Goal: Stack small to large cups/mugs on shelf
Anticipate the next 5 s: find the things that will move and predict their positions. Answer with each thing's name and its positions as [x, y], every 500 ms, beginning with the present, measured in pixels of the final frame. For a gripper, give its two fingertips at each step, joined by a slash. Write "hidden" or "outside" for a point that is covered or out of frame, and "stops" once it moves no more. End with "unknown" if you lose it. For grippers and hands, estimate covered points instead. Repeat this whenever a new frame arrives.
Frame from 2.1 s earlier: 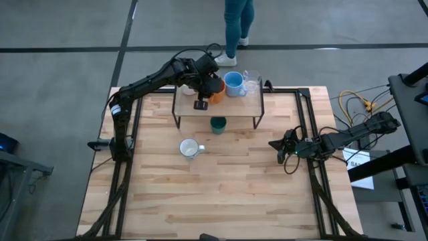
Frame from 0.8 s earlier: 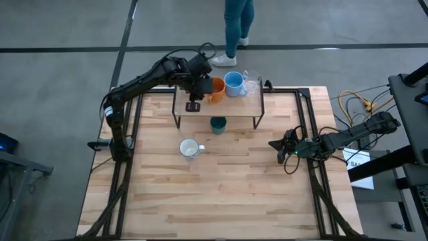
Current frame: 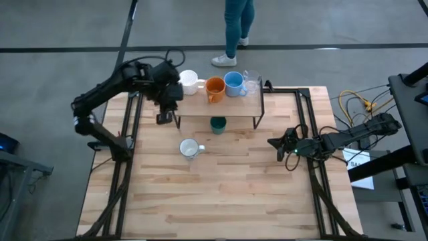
robot's left gripper: [178, 105]/[178, 107] [177, 133]/[177, 135] [170, 140]/[170, 141] [170, 143]/[170, 145] [160, 140]/[160, 142] [154, 142]/[155, 143] [161, 142]/[161, 143] [170, 145]/[170, 146] [160, 140]/[160, 141] [160, 144]/[160, 145] [159, 144]/[159, 145]
robot's right gripper: [267, 140]/[267, 140] [266, 131]/[266, 131] [257, 126]/[258, 125] [251, 122]/[251, 121] [249, 121]/[250, 120] [247, 116]/[248, 115] [246, 111]/[246, 110] [233, 113]/[234, 112] [223, 115]/[224, 113] [230, 124]/[230, 123] [233, 134]/[233, 133]

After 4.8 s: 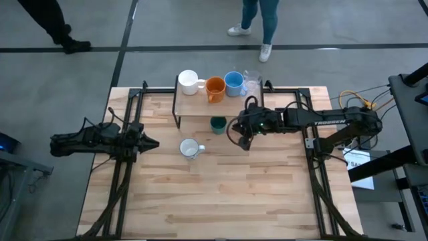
robot's right gripper: [232, 128]/[232, 127] [231, 136]/[231, 132] [225, 133]/[226, 129] [225, 135]/[225, 130] [223, 130]/[223, 125] [223, 133]/[223, 128] [222, 136]/[222, 131] [223, 134]/[222, 130] [222, 132]/[221, 128] stops

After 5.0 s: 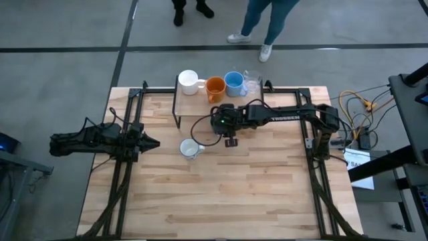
dark green cup: [218, 125] hidden hidden hidden hidden hidden hidden hidden hidden hidden [219, 138]
robot's right gripper: [220, 131]/[220, 126] [220, 132]/[220, 127] [220, 132]/[220, 128] [220, 132]/[220, 128] [220, 131]/[220, 129] [220, 131]/[220, 128] [220, 131]/[220, 128] [220, 131]/[220, 128] [221, 131]/[221, 129] [221, 130]/[221, 130] [219, 139]/[219, 139]

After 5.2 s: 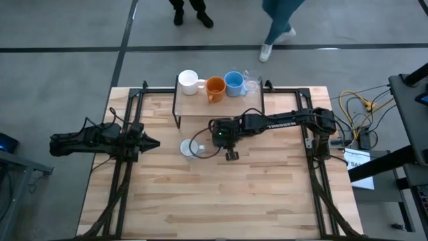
dark green cup: [219, 138] [218, 138] [217, 137] [215, 130] [215, 123] [224, 114] [228, 108] [230, 104] [231, 103] stops
robot's right gripper: [220, 144]/[220, 144] [220, 145]/[220, 145] [218, 143]/[218, 143] [219, 136]/[219, 136] [219, 127]/[219, 127] [224, 119]/[224, 119] [229, 114]/[229, 114] [233, 109]/[233, 109] stops

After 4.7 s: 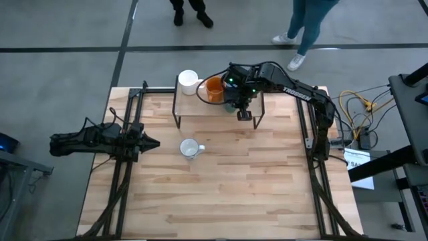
robot's right gripper: [232, 107]/[232, 107] [233, 107]/[233, 107] [232, 107]/[232, 107] [232, 107]/[232, 107] [231, 107]/[231, 107] [231, 107]/[231, 107] [230, 107]/[230, 105] [230, 107]/[230, 104] [226, 99]/[226, 96] [217, 120]/[217, 117] [212, 134]/[212, 134]

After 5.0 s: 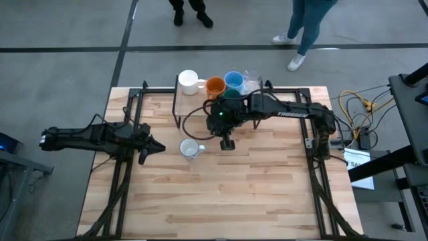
robot's right gripper: [212, 134]/[212, 134] [213, 127]/[213, 127] [216, 127]/[216, 127] [215, 138]/[215, 138] [215, 132]/[215, 132] [210, 136]/[210, 136] [206, 140]/[206, 140] [206, 143]/[206, 143] [200, 149]/[200, 149] [197, 147]/[197, 147] [198, 143]/[198, 143]

